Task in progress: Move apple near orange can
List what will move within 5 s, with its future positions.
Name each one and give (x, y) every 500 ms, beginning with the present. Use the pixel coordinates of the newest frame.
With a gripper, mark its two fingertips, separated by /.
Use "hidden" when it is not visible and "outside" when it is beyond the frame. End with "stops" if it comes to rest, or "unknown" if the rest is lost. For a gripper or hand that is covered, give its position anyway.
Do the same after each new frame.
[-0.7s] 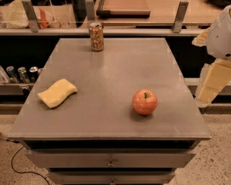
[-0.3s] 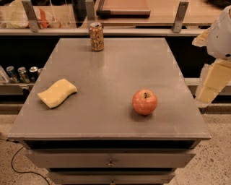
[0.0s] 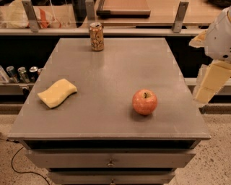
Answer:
red apple: (145, 102) (145, 102) (145, 102) (145, 102) (145, 102) (145, 102) (143, 99) (144, 95) (146, 85) (146, 75) (141, 70)
robot gripper: (197, 106)/(190, 44) (183, 109)/(177, 52) (172, 115)/(167, 61) (164, 120)/(158, 68) (158, 123)/(151, 73) (150, 120)/(144, 77) (143, 111)/(139, 86) (144, 107)/(140, 83) (146, 98)/(142, 73) (147, 87)/(142, 62) (141, 82)/(138, 57)

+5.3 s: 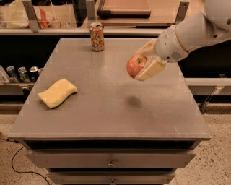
red apple: (138, 67) (128, 54) (119, 42) (119, 40) (117, 40) (115, 40) (111, 41) (109, 43) (108, 45) stops
robot gripper: (138, 78)/(136, 54) (128, 65)/(126, 43) (118, 51)/(117, 33) (116, 48)/(117, 33) (113, 47)/(117, 33) (110, 47)/(114, 34) (106, 48)/(111, 35) (103, 49)/(109, 37) (102, 50)/(108, 38) (101, 51)/(108, 39) (100, 54)/(108, 38)

